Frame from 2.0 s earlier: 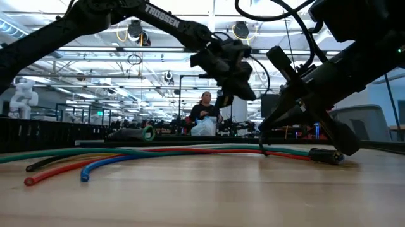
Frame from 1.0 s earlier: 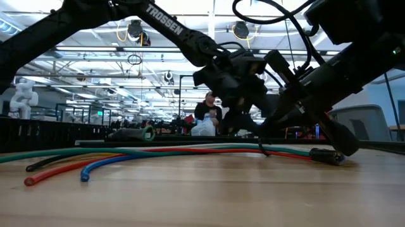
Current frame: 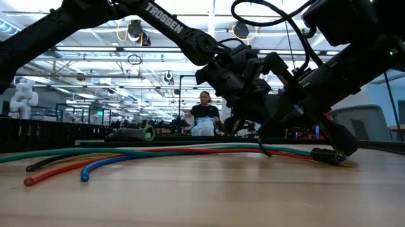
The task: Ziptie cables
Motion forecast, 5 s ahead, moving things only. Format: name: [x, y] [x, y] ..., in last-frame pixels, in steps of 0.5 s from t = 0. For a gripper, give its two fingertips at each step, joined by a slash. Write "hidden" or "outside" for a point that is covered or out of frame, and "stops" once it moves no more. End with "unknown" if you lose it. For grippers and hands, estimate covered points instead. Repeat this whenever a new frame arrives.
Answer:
multicolored cable bundle: [173, 154] [172, 153] [171, 153] [171, 153] [171, 153] [171, 153] [171, 153] [169, 151] [180, 148] [208, 145] [215, 146]
black zip tie: [261, 135] [263, 128] [265, 122] [268, 115] [270, 112] [269, 110] [259, 112] [248, 116] [247, 111] [251, 100] [256, 95]
robot's left gripper: [274, 122]/[274, 122] [276, 115]/[276, 115] [275, 113]/[275, 113] [287, 94]/[292, 77] [238, 36]/[244, 22] [166, 36]/[180, 23] [158, 33]/[173, 20] [150, 19]/[164, 4] [146, 7]/outside [146, 5]/outside [80, 53]/[98, 48]
robot's right gripper: [259, 132]/[259, 132] [256, 133]/[256, 133] [257, 133]/[257, 133] [262, 126]/[276, 144] [344, 98]/[352, 109] [300, 34]/[297, 51] [219, 82]/[219, 83] [162, 147]/[162, 147] [178, 154]/[178, 154] [216, 131]/[216, 131] [225, 39]/[225, 39]

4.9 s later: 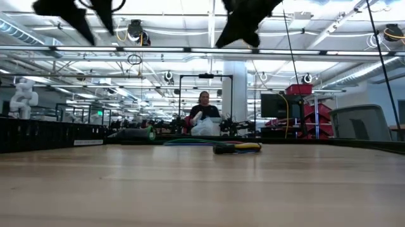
black zip tie: [255, 96] [258, 95] [261, 95] [263, 92] [264, 89] [266, 86] [266, 86] [266, 86] [266, 86] [266, 86] [255, 73]
black slotted cable tray: [46, 134] [46, 134] [46, 134] [64, 121] [111, 88] [158, 56] [169, 79] [172, 117] [174, 134] [177, 142] [177, 142]
robot's left gripper: [94, 46]/[112, 38] [67, 82]/[84, 85] [50, 117]/[70, 119] [59, 144]/[74, 143] [112, 93]/[112, 93] [180, 14]/[180, 14] [188, 103]/[188, 103] [208, 108]/[208, 108] [199, 113]/[198, 109] [239, 70]/[245, 57] [224, 136]/[232, 132]
robot's right gripper: [218, 47]/[218, 47] [239, 46]/[239, 46] [242, 51]/[242, 51] [242, 51]/[242, 51] [260, 27]/[260, 27] [319, 13]/[319, 13] [326, 18]/[326, 18] [326, 19]/[326, 19] [326, 18]/[326, 18] stops

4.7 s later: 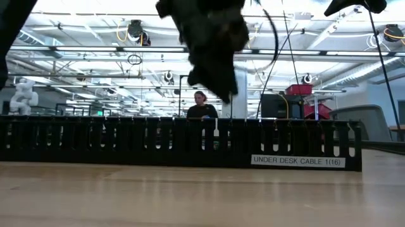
multicolored cable bundle: hidden hidden hidden [226, 79] [222, 52] [223, 40] [230, 36] [240, 24] [250, 12] [258, 3] [258, 2]
black zip tie: [266, 86] [248, 65] [230, 43] [211, 22] [196, 4] [185, 1] hidden hidden hidden hidden hidden
robot's left gripper: [228, 101]/[235, 93] [229, 151]/[238, 148] [222, 156]/[223, 156] [168, 48]/[168, 47] [156, 28]/[156, 27] [153, 2]/[152, 1] [160, 3]/[159, 3] [169, 2]/[168, 1] outside outside outside
robot's right gripper: [324, 16]/[324, 16] [325, 15]/[325, 15] [325, 15]/[325, 15] [313, 27]/[313, 27] [258, 51]/[258, 53] outside/[231, 19] [223, 3]/[214, 25] outside/[208, 2] outside outside outside

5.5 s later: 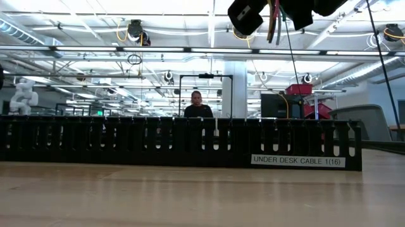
multicolored cable bundle: [259, 1] [262, 1] [272, 1] [277, 1] [234, 0] [212, 1] [201, 16] [190, 30] [190, 53] [191, 76] [190, 95]
black zip tie: hidden hidden hidden hidden [147, 2] [122, 3] [101, 9] [80, 16] [77, 24] [73, 32] [70, 39]
robot's left gripper: outside outside outside outside [113, 14]/[113, 14] [83, 20]/[82, 20] [56, 35]/[55, 35] [47, 59]/[46, 59] [47, 89]/[46, 89] [41, 102]/[40, 102] [33, 100]/[32, 100]
robot's right gripper: outside outside outside outside outside outside outside [262, 42]/[262, 42] [264, 95]/[264, 95] [267, 121]/[267, 121] [277, 130]/[277, 130]

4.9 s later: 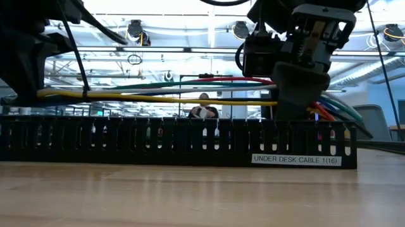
multicolored cable bundle: [191, 95] [185, 97] [178, 104] [171, 113] [166, 124] [164, 137] [159, 140] [163, 132] [177, 128] [176, 136] [173, 140]
black zip tie: [71, 39] [66, 39] [55, 50] [44, 59] [36, 64] [35, 66] [14, 77] [21, 64] [43, 55] [36, 64] [30, 69]
black slotted cable tray: [174, 141] [169, 141] [165, 140] [161, 140] [159, 140] [155, 139] [149, 140] [155, 132] [169, 130] [167, 137] [165, 141]
robot's left gripper: [35, 100]/[33, 100] [22, 100]/[20, 100] [12, 110]/[10, 110] [3, 130]/[2, 130] [1, 133]/outside outside outside [3, 116]/outside [33, 107]/[0, 104] [29, 108]/outside [50, 93]/[31, 92]
robot's right gripper: [277, 130]/[277, 130] [278, 136]/[278, 136] [272, 141]/[272, 141] [276, 142]/[276, 142] [281, 143]/[279, 146] [302, 121]/[291, 129] [322, 115]/[310, 120] [321, 118]/[308, 121] [333, 123]/[318, 125] [342, 124]/[326, 126] [343, 123]/[329, 126]

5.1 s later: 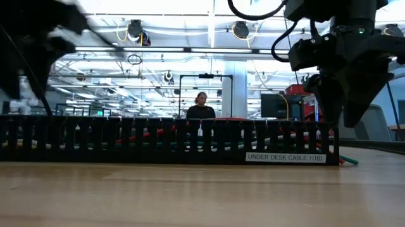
robot's left gripper: [37, 98]/[14, 98] [40, 107]/[21, 110] [85, 104]/[75, 106] [106, 102]/[101, 103] [111, 102]/[107, 103] [111, 102]/[107, 103] [112, 101]/[109, 103] [113, 101]/[110, 102] [114, 101]/[111, 102] [135, 53]/[136, 51] [157, 94]/[161, 93]
robot's right gripper: [348, 126]/[334, 128] [248, 72]/[248, 73] [234, 117]/[234, 117] [236, 115]/[236, 115] [238, 117]/[238, 117] [248, 117]/[248, 117] [233, 101]/[233, 101] [233, 108]/[233, 108] [243, 133]/[243, 133] [226, 47]/[227, 47] [232, 77]/[242, 80]

